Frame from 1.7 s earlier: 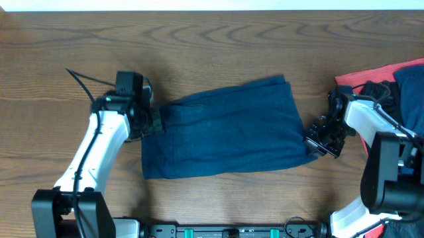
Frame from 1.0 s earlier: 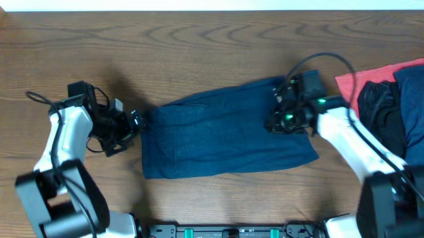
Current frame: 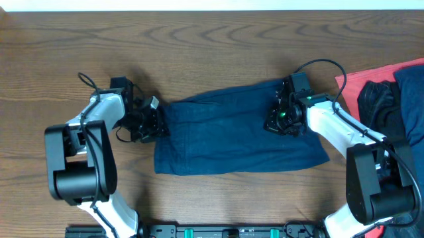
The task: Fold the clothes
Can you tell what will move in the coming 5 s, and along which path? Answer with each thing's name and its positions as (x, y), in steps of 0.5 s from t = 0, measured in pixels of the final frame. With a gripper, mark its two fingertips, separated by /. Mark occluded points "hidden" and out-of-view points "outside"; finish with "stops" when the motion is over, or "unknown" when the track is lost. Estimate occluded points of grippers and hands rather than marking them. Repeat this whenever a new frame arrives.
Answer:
navy blue shorts: (241, 133) (212, 138) (197, 137) (192, 132) (194, 128) (209, 126) (212, 128) stops
robot's left gripper: (165, 138)/(169, 136) (147, 145)/(148, 145) (119, 118)/(120, 118) (136, 109)/(137, 109) (142, 101)/(143, 101) (190, 96)/(191, 96) (228, 118)/(229, 118) (240, 120)/(250, 119) (213, 125)/(229, 124) (185, 124)/(202, 124) (173, 147)/(190, 147)
robot's right gripper: (265, 128)/(265, 128) (268, 129)/(268, 129) (273, 125)/(273, 125) (253, 134)/(253, 134) (249, 140)/(249, 140) (248, 142)/(248, 142) (248, 142)/(248, 142) (248, 142)/(248, 142) (261, 145)/(261, 145) (247, 135)/(256, 135) (245, 165)/(245, 165)

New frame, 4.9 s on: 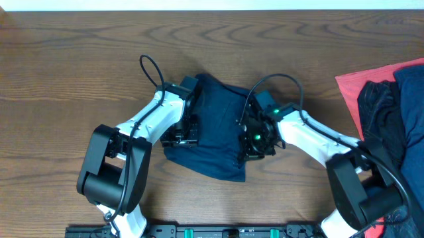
navy blue shorts: (215, 129) (215, 129) (215, 129) (215, 129) (215, 129) (215, 129) (215, 129) (221, 131) (221, 131) (221, 131) (225, 132)
robot's left gripper: (173, 147)/(190, 147) (174, 147)/(190, 147) (173, 147)/(191, 147) (173, 147)/(191, 147) (172, 147)/(192, 146) (167, 153)/(191, 153) (167, 152)/(192, 152) (169, 153)/(188, 153) (171, 144)/(191, 143) (201, 143)/(213, 141) (189, 135)/(200, 133)
robot's right gripper: (240, 161)/(240, 161) (256, 129)/(263, 129) (255, 115)/(255, 115) (268, 107)/(277, 108) (260, 108)/(260, 108) (268, 116)/(275, 117) (233, 162)/(237, 161) (253, 174)/(257, 174) (260, 135)/(260, 135) (243, 91)/(244, 92) (268, 130)/(268, 130)

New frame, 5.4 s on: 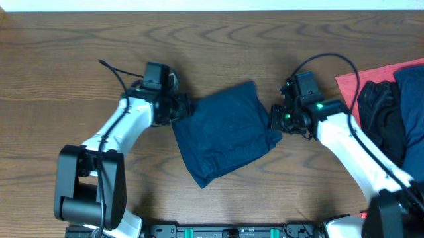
navy blue shorts: (225, 132) (225, 132) (227, 132) (229, 132) (225, 122) (183, 83) (107, 76) stops
robot's left gripper: (178, 114)/(193, 109) (169, 137)/(191, 125) (181, 154)/(199, 138) (200, 148)/(213, 140) (209, 141)/(210, 140) (158, 54)/(159, 53) (99, 84)/(99, 83) (107, 104)/(112, 82) (105, 127)/(123, 109) (124, 127)/(160, 134) (116, 135)/(155, 143)
robot's right gripper: (270, 121)/(270, 121) (259, 127)/(259, 127) (257, 133)/(257, 133) (257, 133)/(257, 133) (263, 133)/(263, 133) (271, 113)/(271, 113) (272, 117)/(272, 117) (272, 118)/(272, 118) (272, 116)/(272, 116) (271, 88)/(302, 81) (275, 103)/(308, 96)

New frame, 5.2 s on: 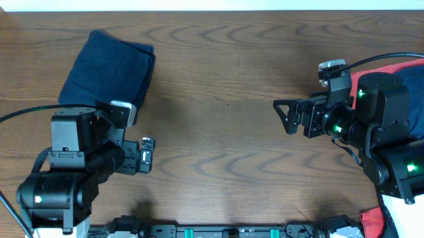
robot's left gripper: (116, 135)/(154, 143) (113, 141)/(153, 149) (112, 126)/(152, 134) (121, 136)/(158, 143) (128, 137)/(162, 144) stops
robot's right gripper: (275, 104)/(308, 96) (275, 104)/(308, 96) (275, 104)/(308, 97) (275, 104)/(308, 97) (275, 104)/(308, 97) (275, 104)/(308, 97) (275, 104)/(308, 97) (297, 88)/(338, 76) (320, 121)/(364, 113) (308, 133)/(347, 125) (298, 136)/(333, 129)

